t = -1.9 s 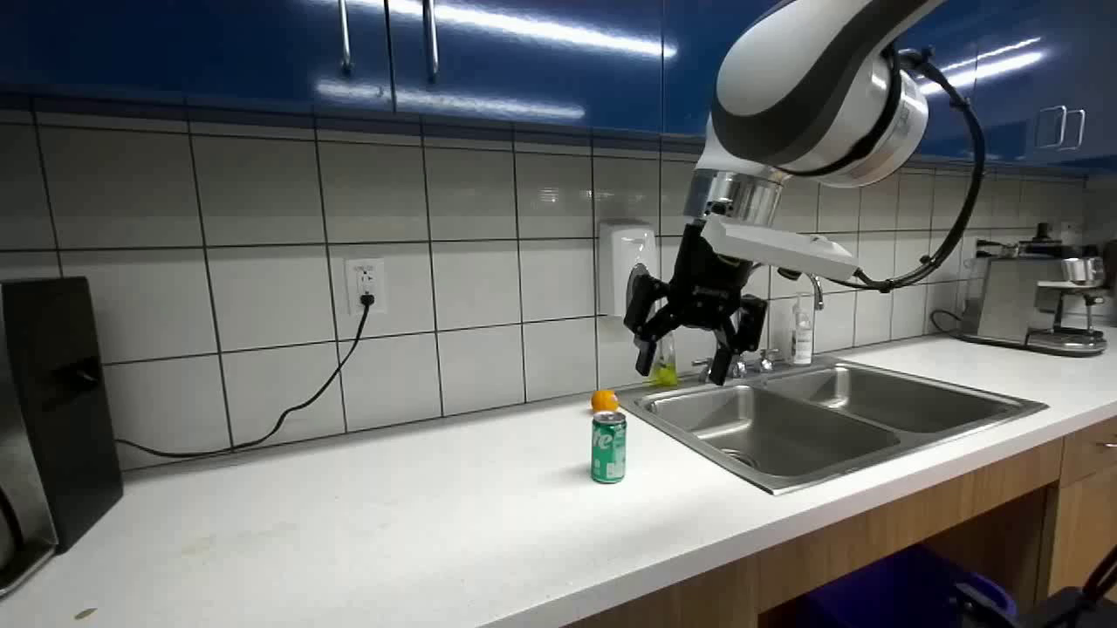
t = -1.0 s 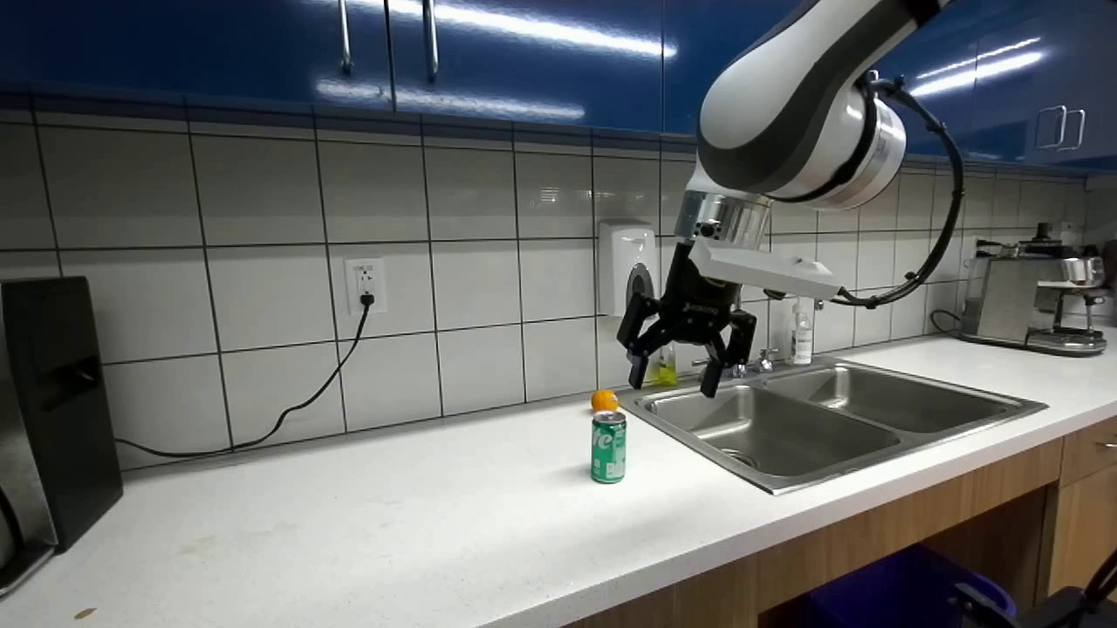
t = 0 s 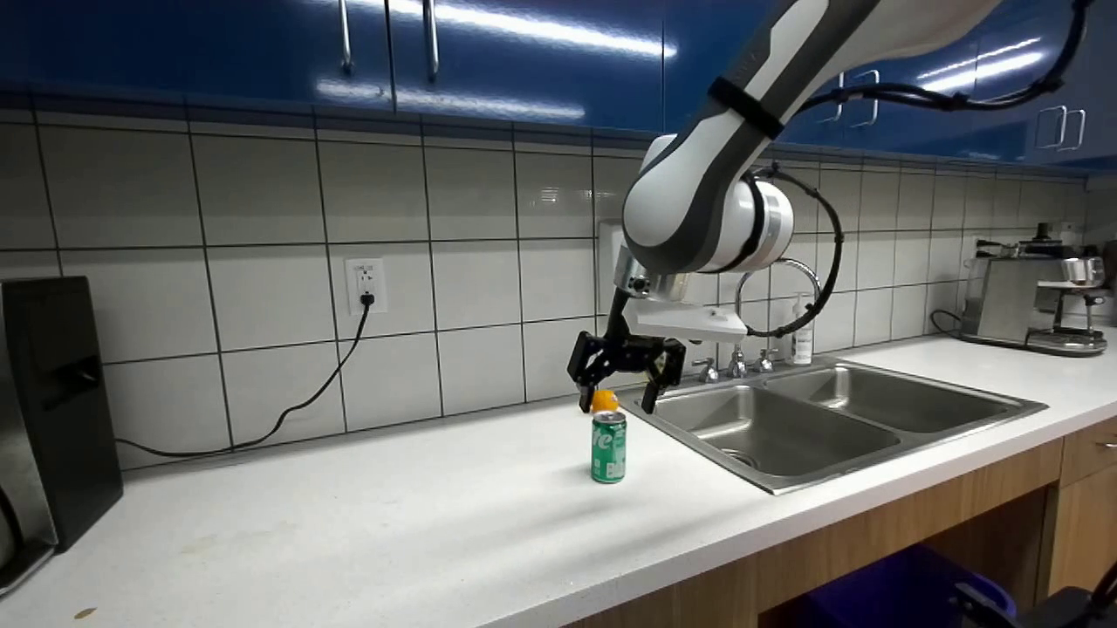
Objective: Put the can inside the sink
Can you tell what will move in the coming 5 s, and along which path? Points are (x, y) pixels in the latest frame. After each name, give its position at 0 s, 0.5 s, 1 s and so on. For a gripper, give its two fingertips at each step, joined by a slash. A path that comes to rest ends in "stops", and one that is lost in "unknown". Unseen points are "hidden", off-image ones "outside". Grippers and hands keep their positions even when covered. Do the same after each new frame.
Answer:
gripper: (643, 408)/(587, 409) (639, 406)/(587, 411) (639, 410)/(589, 415) (642, 413)/(592, 420) (633, 419)/(584, 426) (633, 419)/(584, 426) (632, 421)/(584, 428) (634, 426)/(586, 434) (635, 427)/(589, 435) (630, 434)/(598, 440) (624, 432)/(591, 435)

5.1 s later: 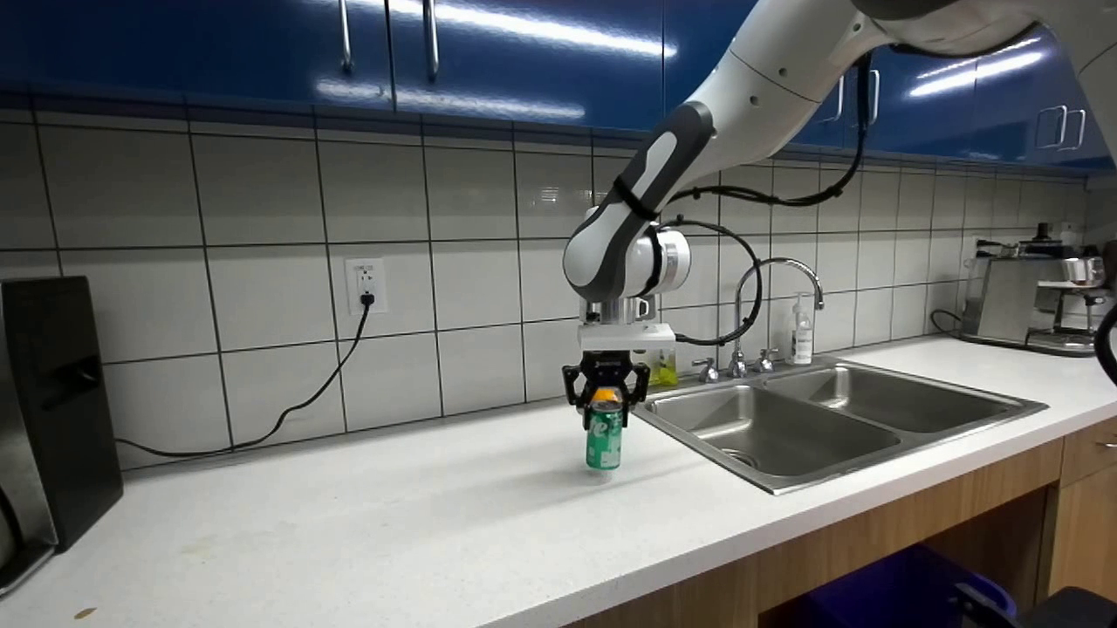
green soda can: (604, 436) (607, 406) (618, 392) (621, 398) (628, 398) (650, 393) (700, 391) (744, 395) (762, 410) (764, 424) (763, 434)
gripper: (621, 425)/(588, 428) (625, 395)/(591, 396) (637, 384)/(603, 384) (637, 388)/(603, 389) (639, 392)/(605, 392) (667, 384)/(634, 383) (719, 383)/(685, 382) (766, 387)/(732, 385) (780, 406)/(747, 404) (782, 417)/(749, 416) (779, 428)/(748, 426)

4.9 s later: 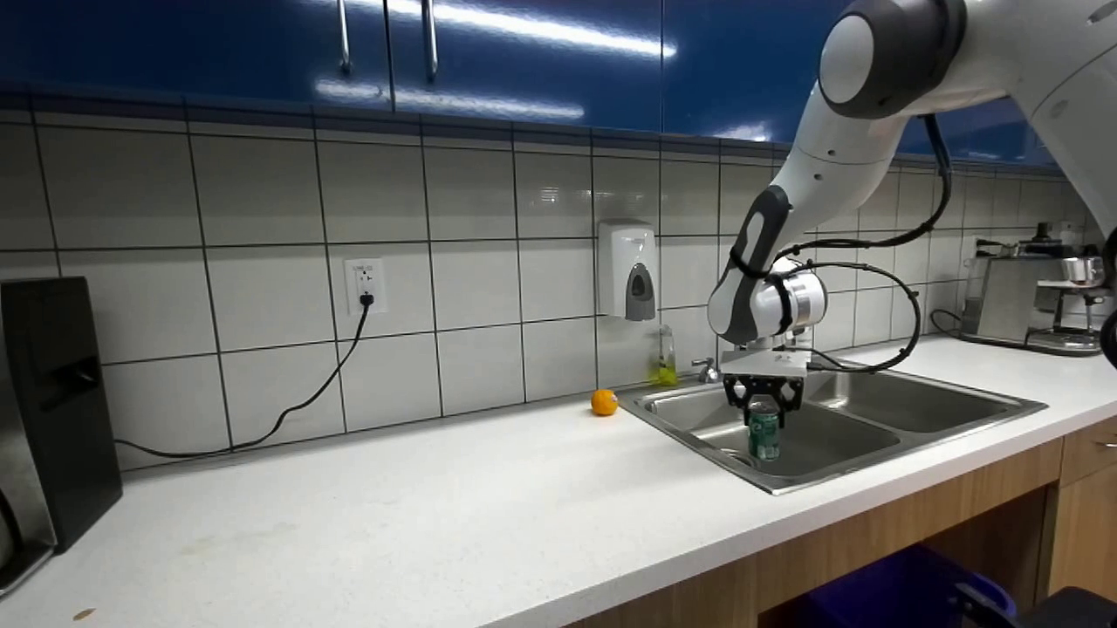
green soda can: (764, 431) (757, 442) (757, 454) (760, 462) stops
gripper: (781, 425)/(749, 423) (774, 436)/(744, 433) (773, 447)/(743, 443) (779, 459)/(749, 455) (780, 463)/(749, 459) (782, 461)/(744, 457) (784, 456)/(739, 452) (788, 453)/(743, 448) (784, 435)/(739, 431) (768, 420)/(723, 418) (736, 416)/(690, 416)

